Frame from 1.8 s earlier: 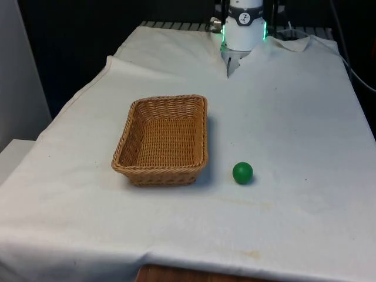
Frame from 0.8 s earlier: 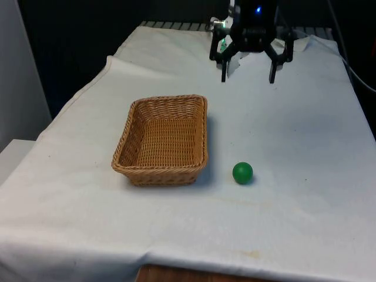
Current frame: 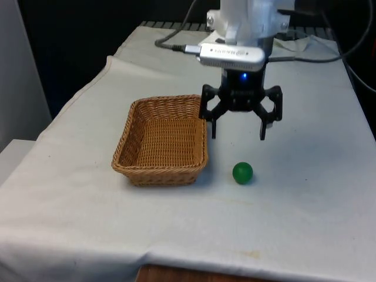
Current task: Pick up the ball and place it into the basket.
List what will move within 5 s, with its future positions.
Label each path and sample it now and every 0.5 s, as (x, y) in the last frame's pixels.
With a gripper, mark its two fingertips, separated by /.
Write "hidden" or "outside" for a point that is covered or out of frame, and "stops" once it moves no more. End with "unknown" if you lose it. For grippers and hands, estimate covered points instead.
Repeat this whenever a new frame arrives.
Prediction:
green ball: (243, 173) (247, 173) (252, 174) (255, 174) (251, 173) (247, 173) (248, 157) (253, 130) (251, 105) (233, 92) (209, 92)
black two-finger gripper: (214, 138)/(262, 139) (218, 151)/(265, 152) (221, 165)/(267, 166) (225, 176)/(269, 177) (228, 178)/(264, 178) (232, 180)/(260, 179) (236, 165)/(261, 164) (240, 140)/(266, 138) (238, 115)/(265, 114) (221, 102)/(248, 100) (196, 102)/(223, 100)

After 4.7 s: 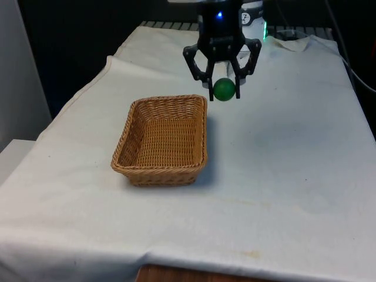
green ball: (224, 89) (199, 93) (192, 105) (185, 116) (179, 126) (177, 136) (184, 145) stops
black two-finger gripper: (211, 100)/(238, 98) (186, 104)/(213, 101) (179, 114)/(205, 113) (173, 125)/(197, 124) (168, 134)/(191, 134) (165, 142)/(189, 143) (156, 140)/(196, 141) (153, 124)/(196, 126) (150, 105)/(195, 108) (152, 88)/(198, 91) (173, 77)/(221, 80)

